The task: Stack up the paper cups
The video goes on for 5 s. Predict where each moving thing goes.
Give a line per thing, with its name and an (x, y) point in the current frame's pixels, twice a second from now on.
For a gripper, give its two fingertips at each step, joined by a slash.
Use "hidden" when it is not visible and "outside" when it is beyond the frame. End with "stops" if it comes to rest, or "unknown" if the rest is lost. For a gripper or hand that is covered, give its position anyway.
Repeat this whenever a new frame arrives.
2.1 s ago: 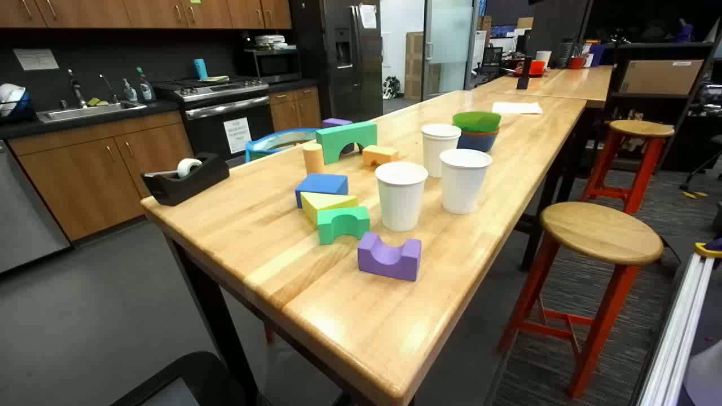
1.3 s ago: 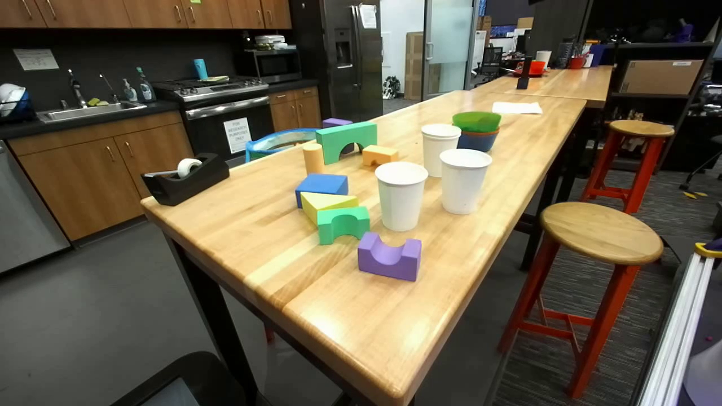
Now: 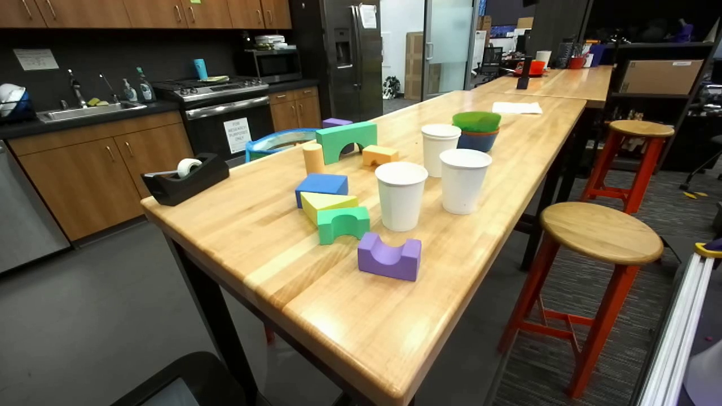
gripper: outside/(532, 8) (519, 17)/(492, 30) (497, 50)/(487, 62) (492, 60)/(490, 71) (475, 73)/(479, 80) (464, 114)/(475, 118) (464, 134)/(481, 141) (458, 136)/(474, 152) (456, 138)/(472, 157) (455, 140)/(470, 160) (458, 152)/(465, 160)

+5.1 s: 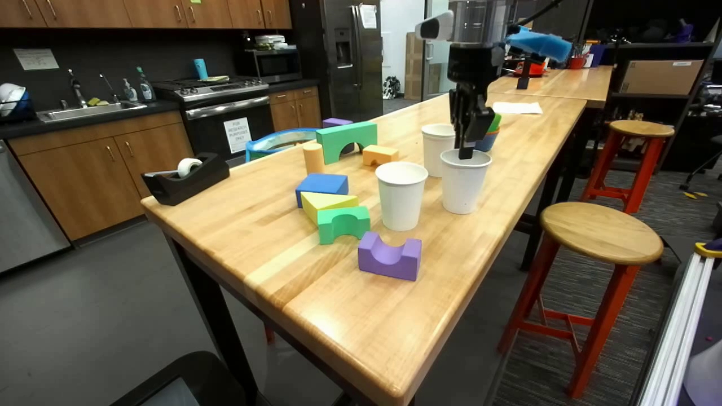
white paper cup: (464, 180) (465, 176) (463, 161) (453, 117) (449, 93) (450, 96) (450, 99) (449, 107) (447, 114) (447, 118) (446, 127)
gripper: (459, 153)/(464, 160) (461, 155)/(462, 156) (456, 140)/(457, 141) (447, 90)/(448, 90) (450, 61)/(451, 62) (450, 74)/(450, 74) (454, 82)/(454, 82) (452, 90)/(452, 90) (450, 94)/(450, 95) (450, 97)/(449, 97) (449, 104)/(449, 105)

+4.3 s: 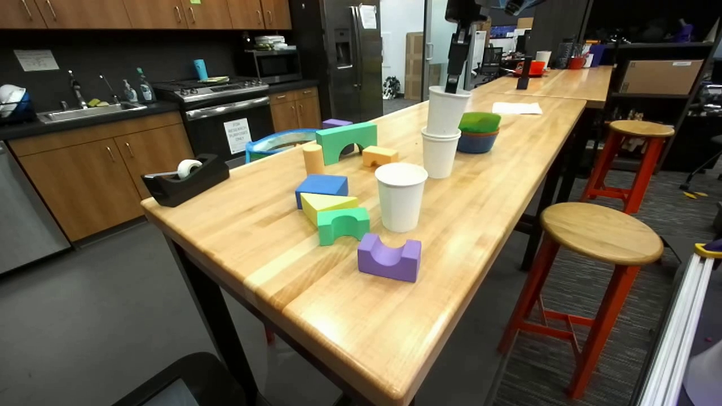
white paper cup: (447, 115) (446, 124) (446, 134) (445, 143) (444, 149) stops
gripper: (450, 96)/(450, 96) (449, 101)/(449, 101) (449, 112)/(449, 113) (446, 118)/(446, 119) (437, 108)/(439, 115) (418, 105)/(428, 117) (416, 118)/(430, 133) (407, 123)/(412, 135) (385, 125)/(369, 139) (392, 146)/(372, 164) (391, 141)/(369, 160)

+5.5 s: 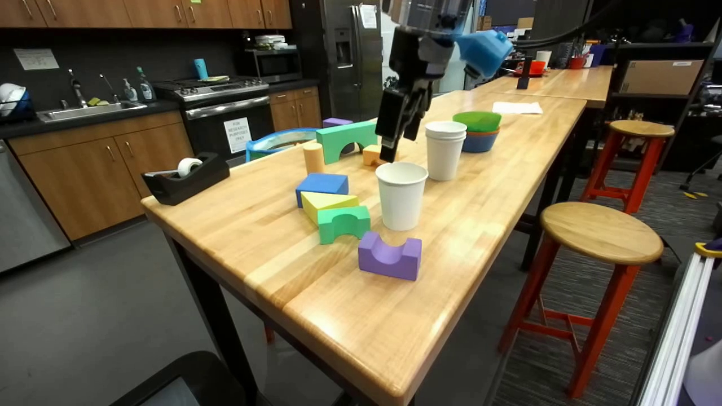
white paper cup: (402, 195) (402, 195) (402, 195) (403, 194) (408, 190) (404, 175) (403, 127) (424, 91) (442, 83) (449, 96) (450, 112)
gripper: (407, 141)/(387, 161) (421, 151)/(403, 171) (425, 162)/(408, 182) (419, 176)/(412, 184) (413, 177)/(412, 177) (405, 165)/(404, 166) (404, 118)/(404, 119) (428, 81)/(428, 81) (451, 71)/(450, 71) (453, 92)/(453, 92) (456, 102)/(456, 102)

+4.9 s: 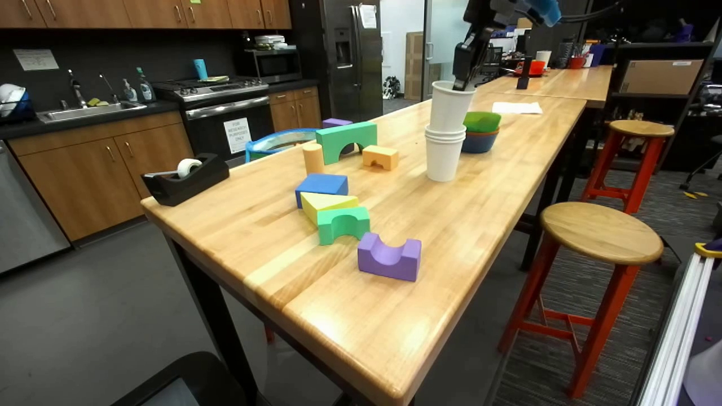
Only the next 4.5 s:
white paper cup: (450, 109) (449, 118) (446, 127) (446, 135) (448, 144) stops
gripper: (455, 101)/(455, 101) (454, 109)/(454, 109) (450, 118)/(449, 118) (451, 122)/(450, 123) (447, 124)/(442, 127) (441, 115)/(430, 123) (428, 103)/(418, 118) (420, 99)/(413, 124) (408, 81)/(397, 110) (408, 58)/(387, 81)

